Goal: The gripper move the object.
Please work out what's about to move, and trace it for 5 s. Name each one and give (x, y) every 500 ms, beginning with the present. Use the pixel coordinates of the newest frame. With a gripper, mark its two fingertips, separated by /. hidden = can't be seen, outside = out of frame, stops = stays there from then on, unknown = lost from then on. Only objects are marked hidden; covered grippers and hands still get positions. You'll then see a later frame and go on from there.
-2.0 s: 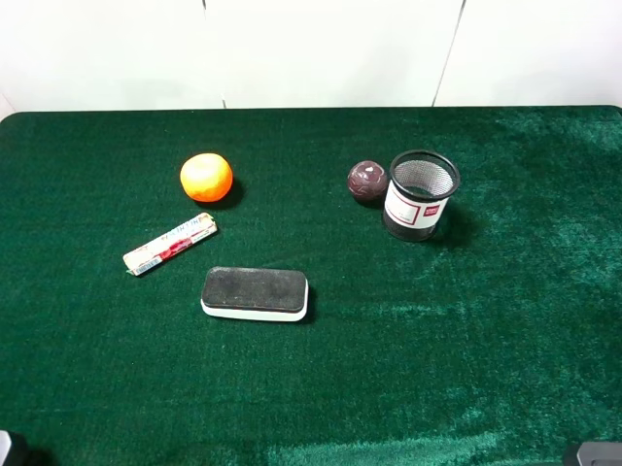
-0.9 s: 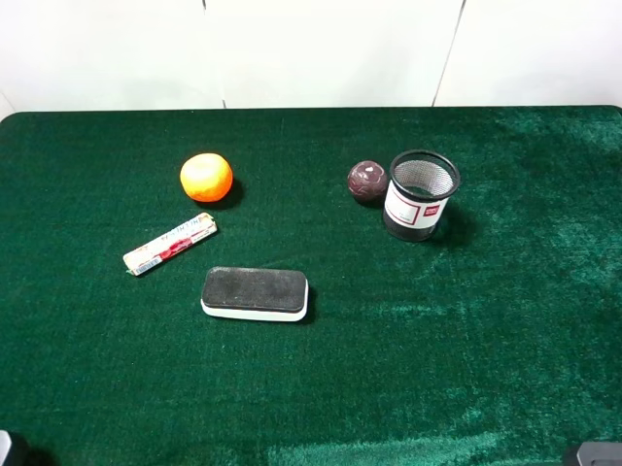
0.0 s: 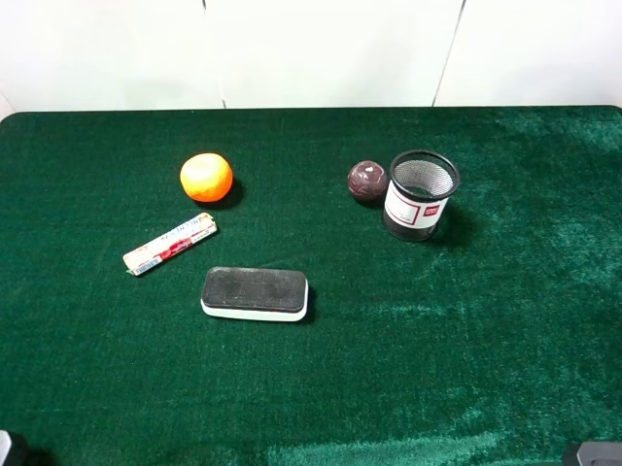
dark purple patterned ball: (367, 182) (367, 182) (367, 182) (367, 182) (367, 182) (368, 182) (368, 182) (368, 182) (372, 185) (373, 184) (376, 163)
black robot gripper: outside outside (579, 50)/(598, 34) (457, 30)/(481, 6) (385, 61)/(414, 32) (363, 117)/(395, 87) (355, 154)/(389, 125) (347, 192)/(382, 164) (354, 208)/(385, 178) (361, 202)/(384, 175) (361, 182)/(387, 154)

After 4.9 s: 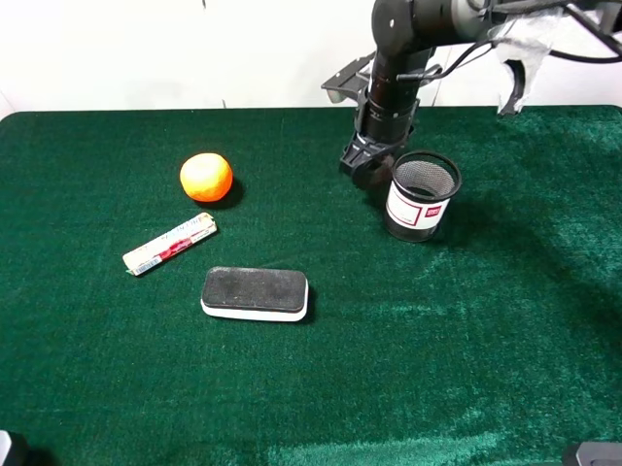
dark purple patterned ball: (375, 169) (382, 131) (380, 127) hidden hidden hidden hidden hidden hidden hidden (364, 316)
black robot gripper: (361, 187)/(386, 160) (362, 152)/(390, 120) (359, 154)/(389, 116) (374, 233)/(404, 188) (379, 306)/(407, 261) (371, 343)/(398, 301) (363, 345)/(389, 305) (354, 348)/(380, 308) (349, 349)/(375, 310) (347, 349)/(374, 310) (345, 351)/(376, 305)

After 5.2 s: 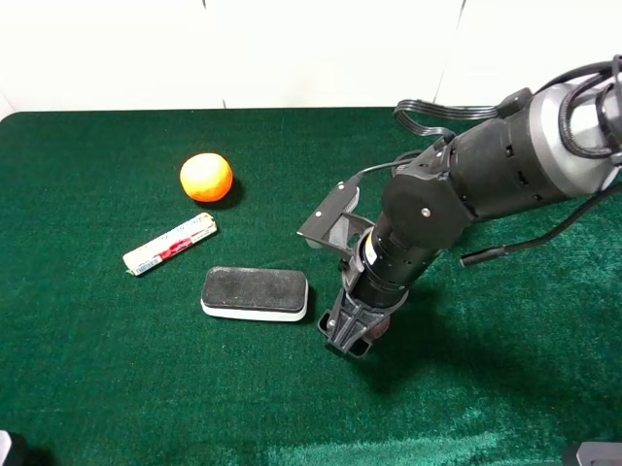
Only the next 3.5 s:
black robot gripper: (343, 352)/(378, 302) (378, 305)/(414, 261) (414, 259)/(449, 221) (520, 275)/(552, 262) outside outside outside outside

